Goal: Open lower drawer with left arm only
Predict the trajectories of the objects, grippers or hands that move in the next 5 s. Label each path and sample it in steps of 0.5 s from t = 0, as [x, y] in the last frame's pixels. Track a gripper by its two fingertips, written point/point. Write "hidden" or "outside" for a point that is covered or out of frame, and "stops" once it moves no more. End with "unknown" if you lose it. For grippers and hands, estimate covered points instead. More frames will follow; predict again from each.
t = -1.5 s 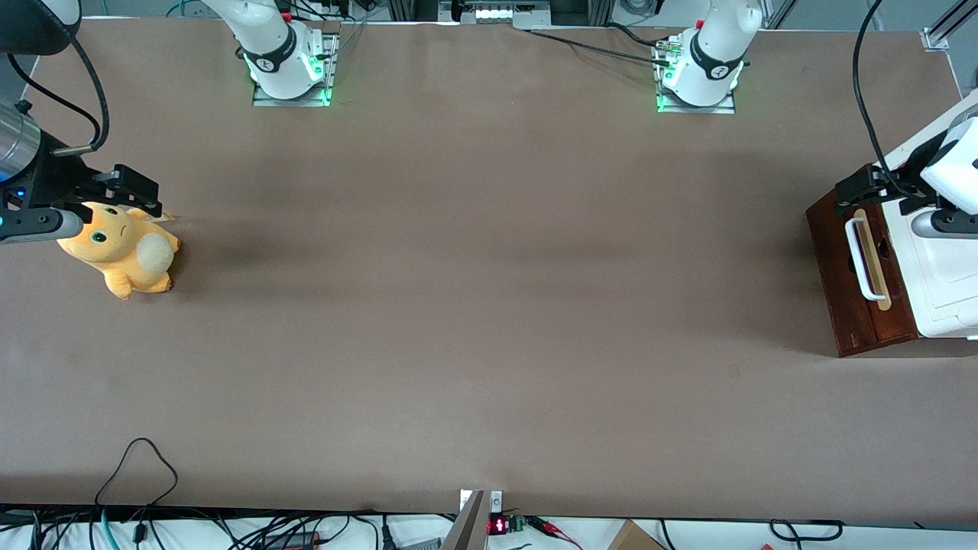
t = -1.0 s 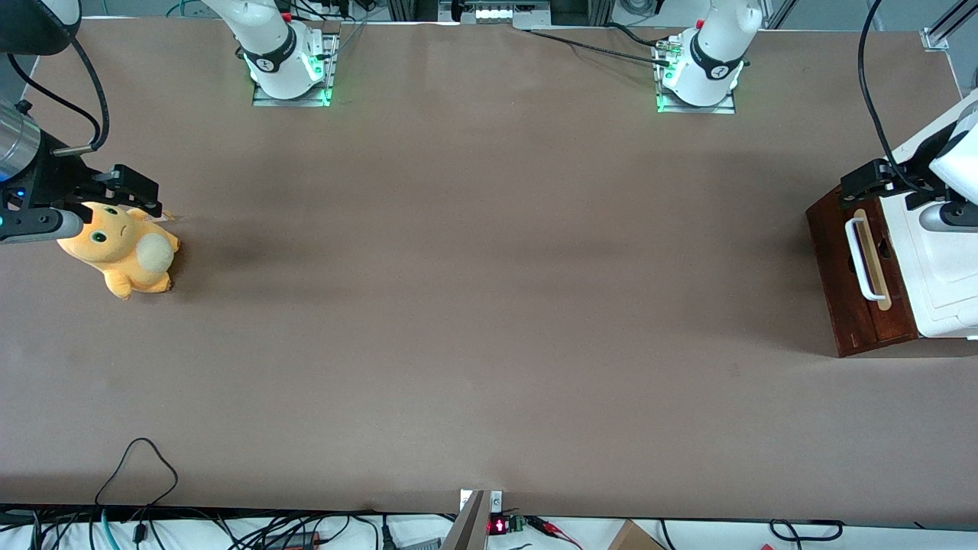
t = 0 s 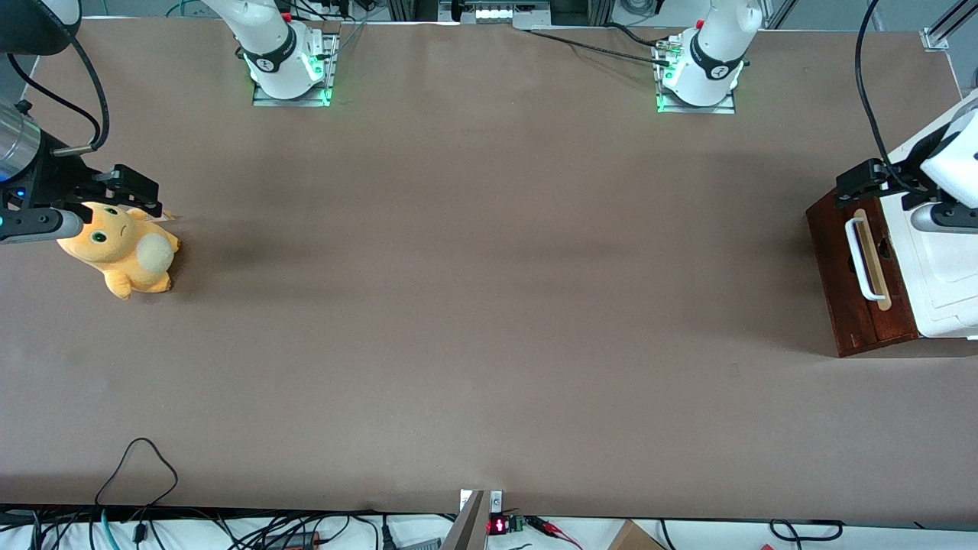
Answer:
gripper: [839, 202]/[902, 205] [845, 214]/[919, 208] [813, 220]/[871, 201] [815, 240]/[857, 225] [842, 254]/[878, 243] [841, 254]/[867, 244] [855, 256]/[874, 248] [864, 253]/[875, 249] stops

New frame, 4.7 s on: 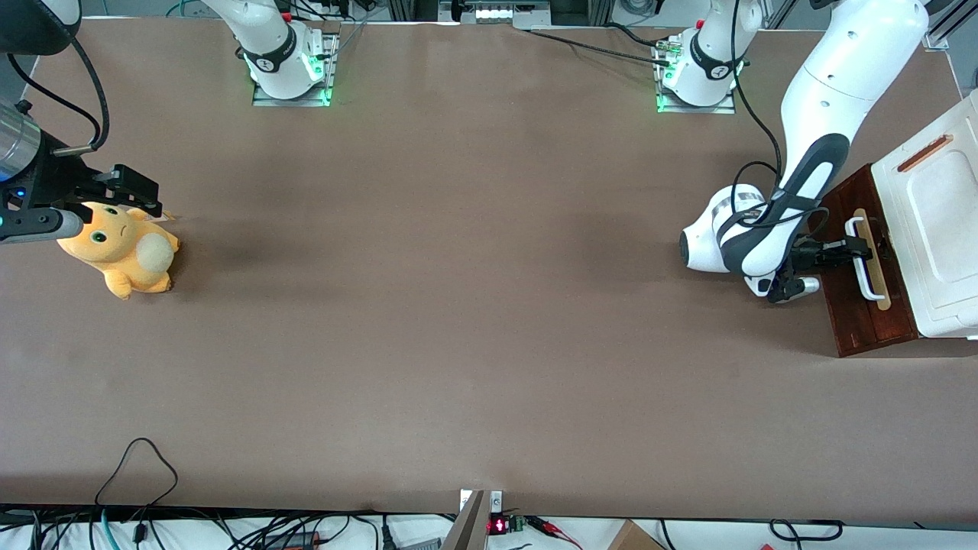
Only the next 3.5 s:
dark wooden drawer with white handle: [908, 255] [899, 255] [872, 258] [859, 260] stops
gripper: [873, 255]/[876, 253] [867, 256]/[870, 255] [836, 258]/[839, 256] [823, 259]/[826, 257] [806, 269]/[826, 260] [784, 271]/[825, 257] [756, 252]/[813, 238] [793, 218]/[855, 214]

